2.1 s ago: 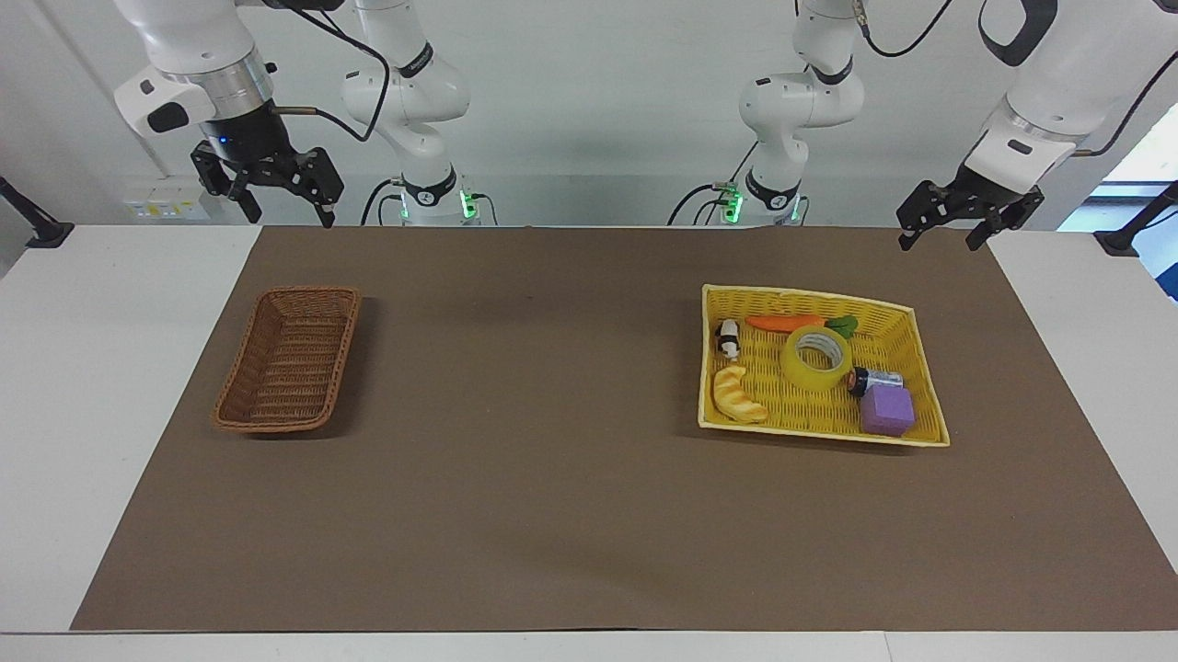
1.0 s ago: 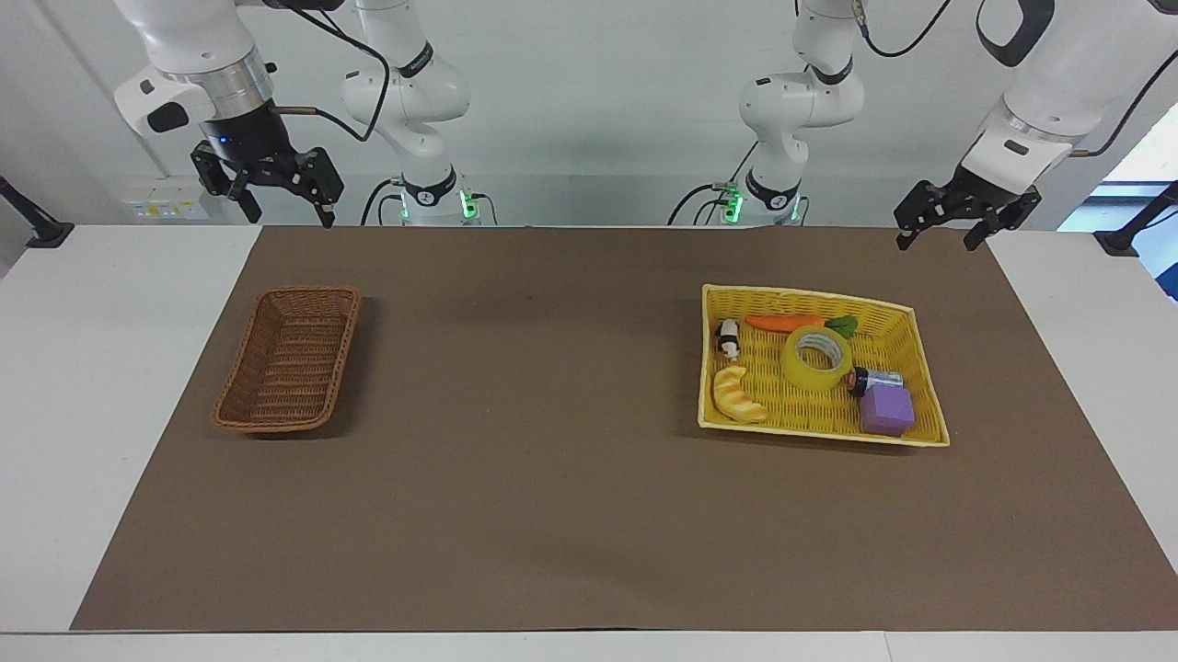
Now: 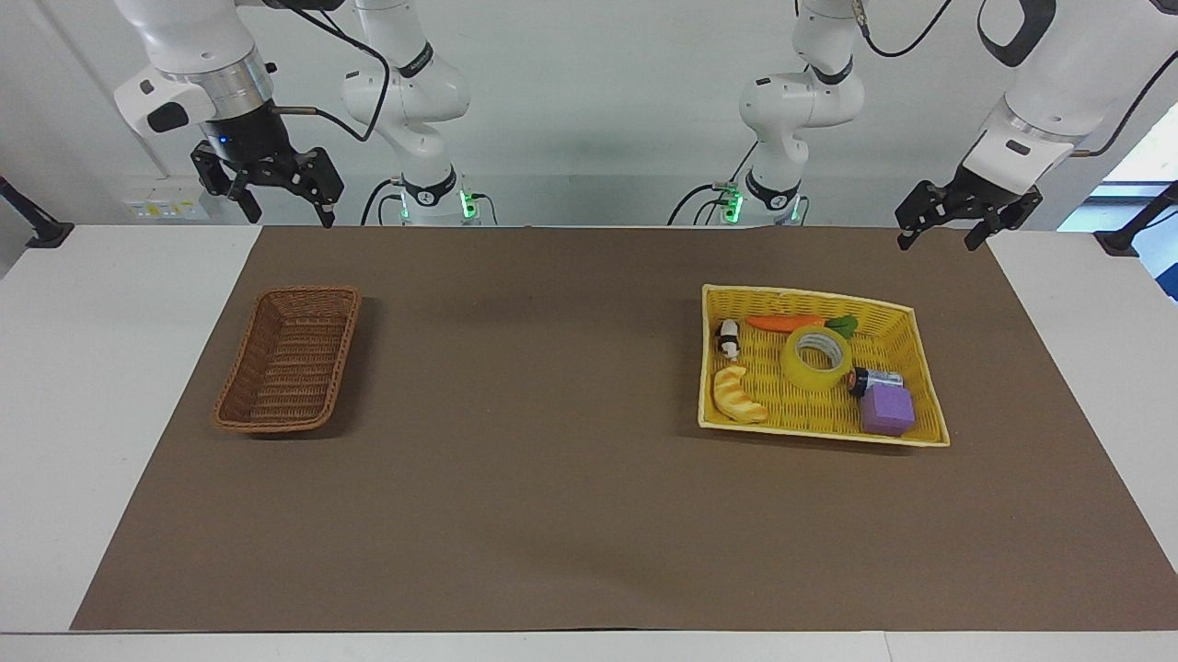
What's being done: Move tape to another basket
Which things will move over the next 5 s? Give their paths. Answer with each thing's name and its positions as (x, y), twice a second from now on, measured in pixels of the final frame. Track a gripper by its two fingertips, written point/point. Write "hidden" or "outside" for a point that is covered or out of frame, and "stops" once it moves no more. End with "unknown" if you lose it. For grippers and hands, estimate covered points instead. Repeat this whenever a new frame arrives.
robot's left gripper: (907, 245)/(969, 245) (908, 245)/(970, 245) (909, 246)/(971, 245) (910, 255)/(970, 253) (907, 307)/(961, 302) (881, 340)/(921, 337) (849, 361)/(876, 358) (825, 364)/(850, 362) (838, 356)/(866, 353) (832, 354)/(859, 351) (829, 362)/(845, 360)

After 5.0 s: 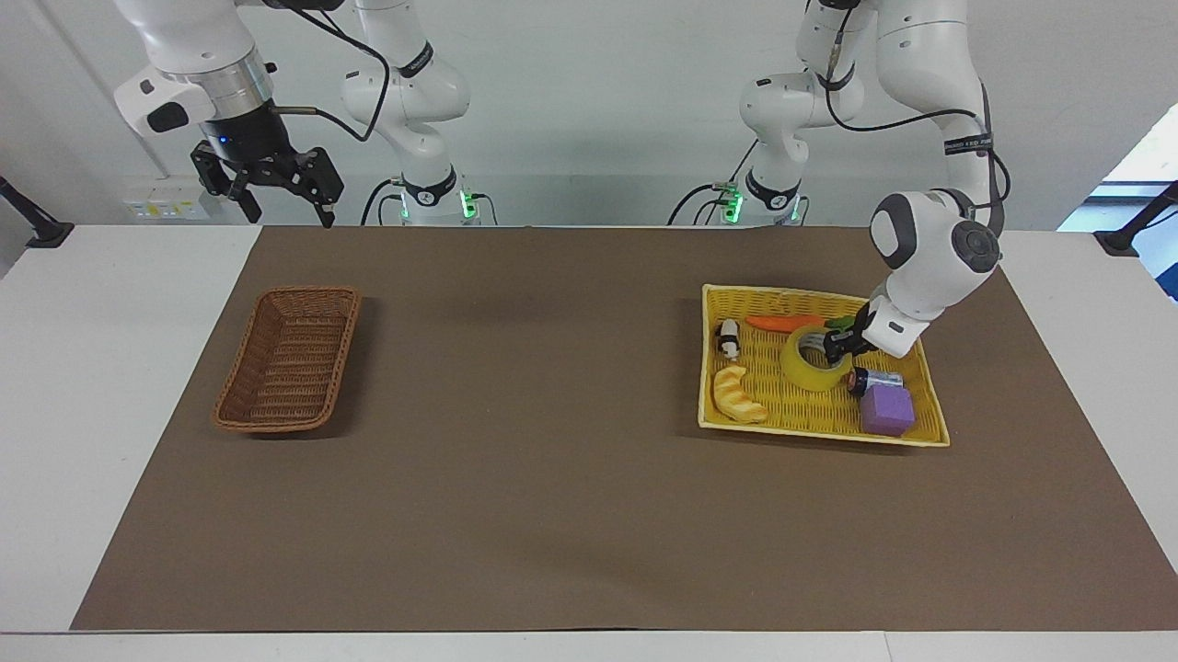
yellow tape roll: (817, 357) (832, 351) (790, 330) (697, 308) (622, 286) (563, 259) (524, 248) (518, 250) (513, 250) (512, 243) (458, 264)
robot's left gripper: (828, 362)/(846, 359) (847, 355)/(857, 354) (811, 335)/(823, 334) (712, 315)/(723, 316) (638, 295)/(648, 298) (578, 271)/(589, 275) (538, 259)/(549, 263) (532, 261)/(543, 266) (528, 260)/(539, 264) (524, 247)/(563, 262) (618, 272)/(657, 281)
robot's right gripper: (259, 218)/(327, 222) (259, 218)/(327, 222) (259, 218)/(327, 222) (261, 217)/(329, 221) (304, 214)/(370, 211) (415, 250)/(471, 236) (470, 255)/(519, 242) (471, 249)/(518, 235) (488, 247)/(514, 239) (492, 247)/(507, 243) (436, 273)/(440, 272)

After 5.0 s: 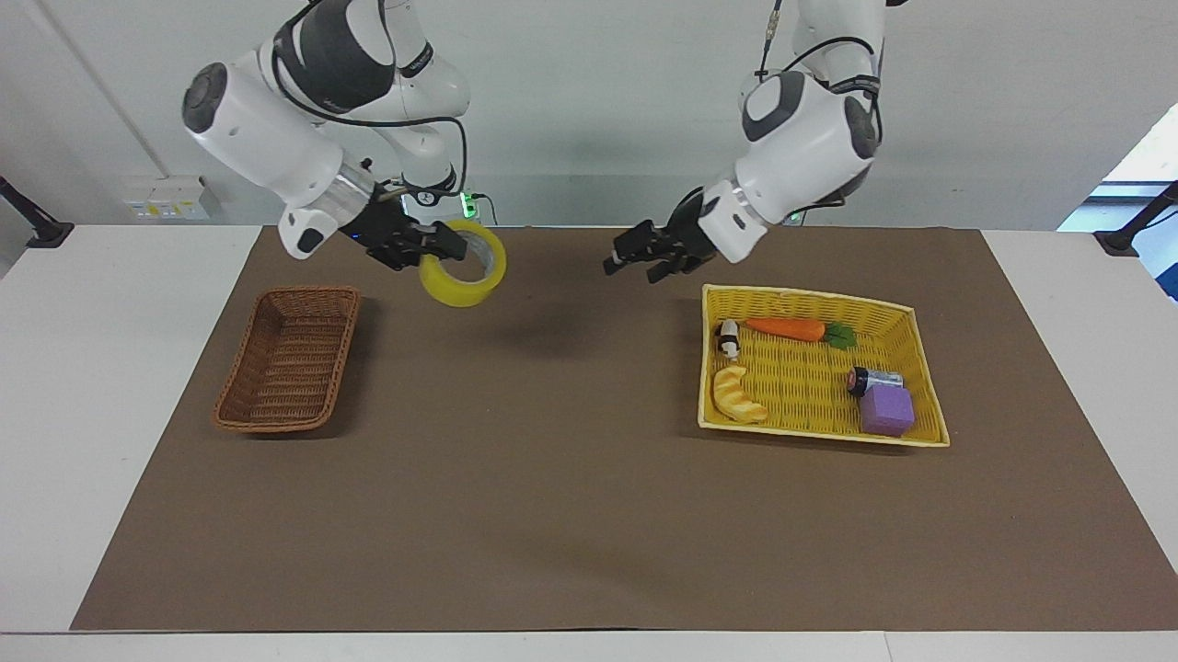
yellow tape roll: (462, 263) (358, 299) (320, 325) (307, 336) (300, 346) (293, 356) stops
robot's left gripper: (611, 270)/(650, 279) (665, 284)/(707, 291) (797, 313)/(845, 317) (895, 281)/(956, 285) (906, 274)/(969, 276) stops
robot's right gripper: (442, 271)/(447, 270) (340, 308)/(344, 308) (301, 332)/(304, 332) (292, 345)/(295, 344) (280, 354)/(298, 348) (250, 364)/(293, 352) (257, 369)/(312, 370) (291, 318)/(348, 327) (275, 227)/(336, 238) (253, 188)/(315, 199) (245, 187)/(311, 197)

